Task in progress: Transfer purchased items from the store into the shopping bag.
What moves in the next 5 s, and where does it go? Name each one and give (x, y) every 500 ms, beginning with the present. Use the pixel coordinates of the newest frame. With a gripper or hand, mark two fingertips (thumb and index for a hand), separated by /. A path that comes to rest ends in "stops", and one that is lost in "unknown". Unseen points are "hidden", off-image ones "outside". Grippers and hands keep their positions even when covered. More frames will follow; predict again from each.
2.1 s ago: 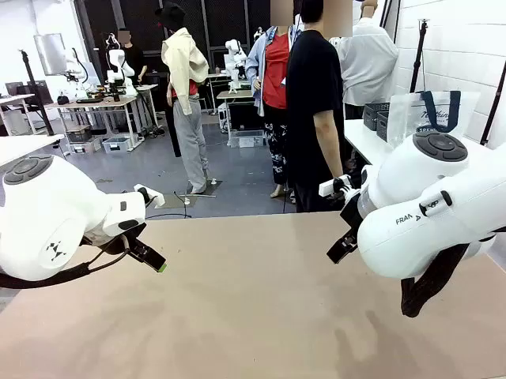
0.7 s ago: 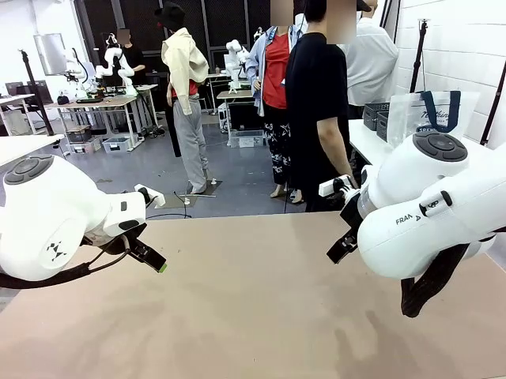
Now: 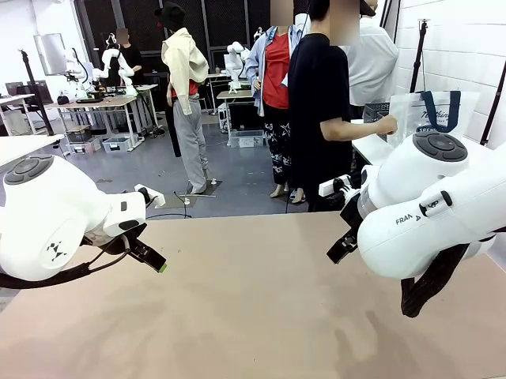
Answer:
translucent shopping bag with navy handles: (432, 126) (431, 126) (417, 127) (384, 132) (342, 142) (306, 166) (283, 192) (270, 220) (266, 238) stops
hand on the left: (394, 119)/(397, 124) (392, 117)/(394, 121) (374, 113)/(377, 117) (343, 113)/(346, 118) (308, 121)/(312, 126) (285, 133)/(286, 138) (264, 151)/(264, 158) (248, 171)/(248, 182) (242, 184)/(243, 194) (239, 188)/(237, 199) (235, 211)/(229, 217)
hand on the right: outside (354, 161)/(351, 168) (356, 133)/(357, 141) outside outside (312, 184)/(315, 197) (305, 197)/(309, 213) (295, 219)/(301, 238) (294, 226)/(303, 247) (307, 192)/(320, 217) (336, 196)/(341, 205)

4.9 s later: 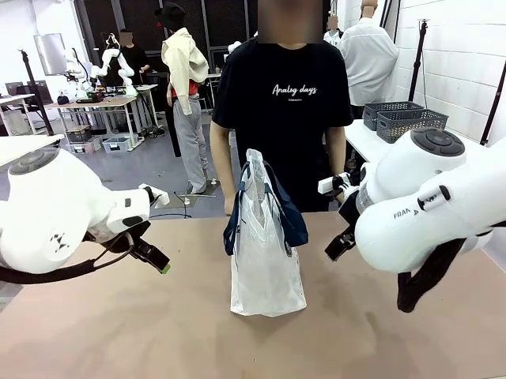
hand on the left: (235, 211)/(229, 217) (233, 212)/(228, 218) (248, 207)/(243, 215) (278, 210)/(272, 218) (308, 211)/(301, 218) (332, 207)/(323, 212) (357, 204)/(346, 207) (352, 204)/(340, 206) (348, 204)/(334, 206) (360, 157)/(352, 168) (391, 129)/(383, 139)
hand on the right: (335, 194)/(341, 204) (338, 201)/(343, 209) (320, 167)/(324, 175) (312, 153)/(316, 161) outside outside outside outside (386, 116)/(386, 132) (376, 121)/(377, 130) outside
robot's left gripper: (165, 271)/(140, 256) (169, 233)/(142, 226) (185, 196)/(158, 190) (189, 196)/(161, 190) (210, 183)/(174, 187) (220, 180)/(183, 186) (237, 171)/(198, 182) (249, 178)/(210, 189) (254, 188)/(217, 199) (253, 192)/(224, 201) (243, 204)/(230, 207)
robot's right gripper: (357, 240)/(331, 258) (348, 203)/(318, 215) (327, 156)/(296, 166) (326, 155)/(295, 165) (307, 153)/(273, 153) (300, 153)/(266, 152) (293, 165)/(259, 159) (291, 174)/(258, 167) (286, 182)/(253, 174) (277, 196)/(254, 191) (271, 198)/(264, 197)

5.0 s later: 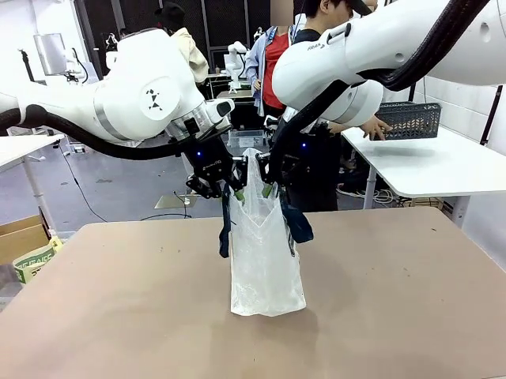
dark gray plastic basket: (406, 121) (402, 144) (385, 172) (387, 200) (404, 222) (405, 236) (406, 249) stops
brown spiral notebook: hidden (391, 154) (369, 175) (369, 201) (382, 219) (384, 232) (386, 246) (386, 239) (380, 225) (364, 198) (353, 182)
yellow and black hand tool: hidden hidden (396, 179) (398, 212) (414, 240) (415, 258) (416, 275) (416, 275) (416, 274) (415, 274) (412, 266)
small yellow and white tube: hidden hidden hidden (383, 213) (396, 241) (398, 260) (399, 278) stops
hand on the left: (391, 129)/(383, 139) (367, 136)/(368, 150) (341, 152)/(340, 165) (338, 171)/(334, 187) (344, 191)/(342, 209) (346, 195)/(343, 214) (348, 199)/(344, 220) (349, 194)/(344, 210) (347, 186)/(342, 199) (339, 174)/(336, 187) (332, 166)/(331, 178)
hand on the right: outside (361, 122)/(364, 130) (361, 149)/(365, 153) (360, 167)/(367, 173) (366, 174)/(381, 187) (367, 177)/(379, 188) (368, 180)/(377, 189) (391, 206)/(402, 212) (401, 229)/(418, 233) (394, 246)/(422, 252) (390, 251)/(422, 258)
robot's left gripper: (243, 204)/(230, 207) (219, 204)/(219, 204) (212, 208)/(212, 208) (213, 209)/(213, 209) (211, 211)/(211, 211) (199, 216)/(199, 216) (199, 217)/(199, 217) (200, 217)/(199, 217) (200, 217)/(199, 217) (200, 217)/(199, 217) (203, 215)/(203, 215)
robot's right gripper: (271, 198)/(264, 197) (287, 201)/(286, 200) (315, 204)/(315, 204) (320, 196)/(319, 196) (323, 196)/(323, 196) stops

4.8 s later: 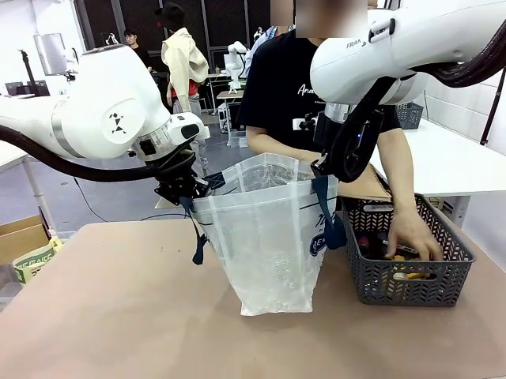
translucent shopping bag with navy handles: (269, 232) (267, 229) (265, 226) (264, 225) (262, 225) stops
brown spiral notebook: (354, 182) (352, 182) (350, 182) (329, 179) (297, 172) (265, 166) (252, 187) (254, 231) (256, 252) stops
yellow and black hand tool: (414, 273) (409, 255) (404, 238) (381, 203) (347, 157) (313, 111) (294, 99) (277, 105) (250, 133) (242, 175) (249, 216)
hand on the left: (334, 167)/(332, 179) (330, 164)/(328, 177) (326, 162)/(325, 175) (308, 159)/(303, 171) (279, 155)/(269, 167) (250, 151)/(235, 163) (235, 169)/(221, 177) (232, 171)/(222, 183) (234, 144)/(227, 155) (238, 142)/(233, 151) (242, 162)/(237, 171)
hand on the right: (390, 257)/(424, 263) (391, 243)/(420, 251) (392, 230)/(416, 239) (374, 201)/(390, 210) (341, 160)/(350, 169) (309, 120)/(309, 128) (291, 108)/(288, 115) (277, 107)/(272, 119) (255, 131)/(256, 146) (267, 158)/(271, 172) (302, 173)/(307, 186)
robot's left gripper: (200, 217)/(200, 217) (207, 210)/(206, 210) (201, 209)/(200, 209) (194, 209)/(193, 209) stops

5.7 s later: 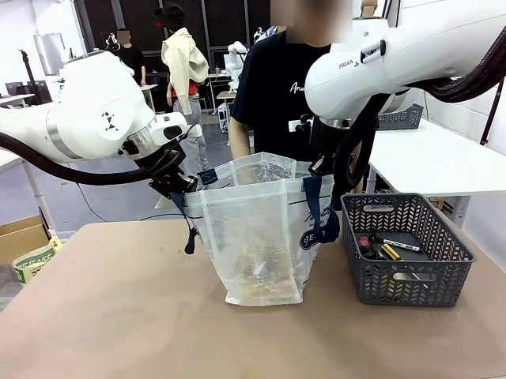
white marker with black cap: (398, 245) (398, 245) (398, 245) hidden hidden (421, 254) (421, 234) hidden (270, 112) (267, 169) hidden
yellow utility knife: (391, 253) (391, 253) (391, 253) (391, 253) hidden hidden (417, 223) hidden (262, 142) (257, 167) hidden
black-handled scissors: (378, 253) (378, 253) (378, 253) (378, 253) (381, 247) (385, 241) (341, 184) (252, 119) (246, 146) (242, 210) hidden
small red and black item: (364, 244) (364, 244) (364, 244) (364, 244) hidden hidden hidden (247, 118) (241, 133) (241, 166) (250, 239)
hand on the left: (248, 189)/(244, 200) (248, 189)/(244, 200) (360, 194)/(370, 197) (379, 244)/(375, 258) (384, 239)/(377, 253) (390, 233)/(379, 248) (349, 180)/(342, 196) (259, 111)/(260, 128) (248, 140)/(236, 167) (245, 164)/(228, 183) (249, 112)/(252, 124)
hand on the right: (353, 195)/(357, 205) (353, 195)/(357, 205) (387, 213)/(404, 217) (395, 258)/(416, 260) (401, 256)/(422, 259) (407, 253)/(428, 258) (381, 193)/(389, 200) (310, 119)/(304, 129) (269, 132)/(271, 154) (260, 154)/(271, 172) (285, 106)/(278, 118)
robot's right gripper: (325, 196)/(325, 196) (325, 196)/(325, 196) (325, 196)/(325, 196) (328, 197)/(327, 197) (335, 199)/(334, 199) (334, 198)/(333, 198) (331, 192)/(330, 192) (327, 182)/(326, 182) stops

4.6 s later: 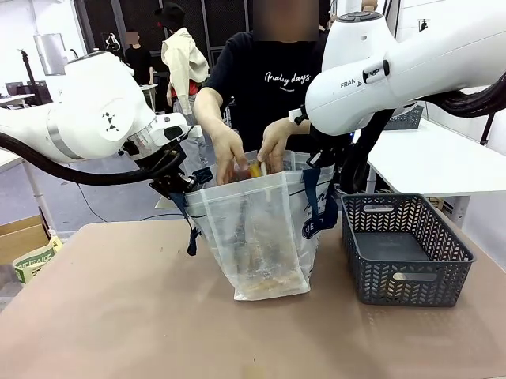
small red and black item: (242, 174) (251, 256) stops
small yellow and white tube: (399, 278) (399, 278) (399, 278) (400, 278) (403, 262) (415, 186) hidden hidden hidden hidden hidden
red pen: hidden hidden hidden hidden (379, 253) (398, 225) hidden hidden hidden hidden hidden
hand on the left: (244, 168)/(228, 185) (251, 98)/(258, 109) (338, 168)/(343, 179) (377, 241)/(370, 258) (381, 240)/(372, 254) (392, 218)/(382, 223) (351, 182)/(342, 196) (296, 143)/(289, 168) (252, 126)/(247, 156) (250, 185)/(245, 196) (253, 193)/(247, 204)
hand on the right: (260, 159)/(273, 175) (292, 93)/(280, 104) (370, 226)/(379, 237) (391, 253)/(402, 265) (395, 247)/(405, 260) (410, 183)/(420, 191) (372, 147)/(375, 161) (319, 118)/(314, 141) (294, 116)/(285, 142) (358, 199)/(364, 210) outside

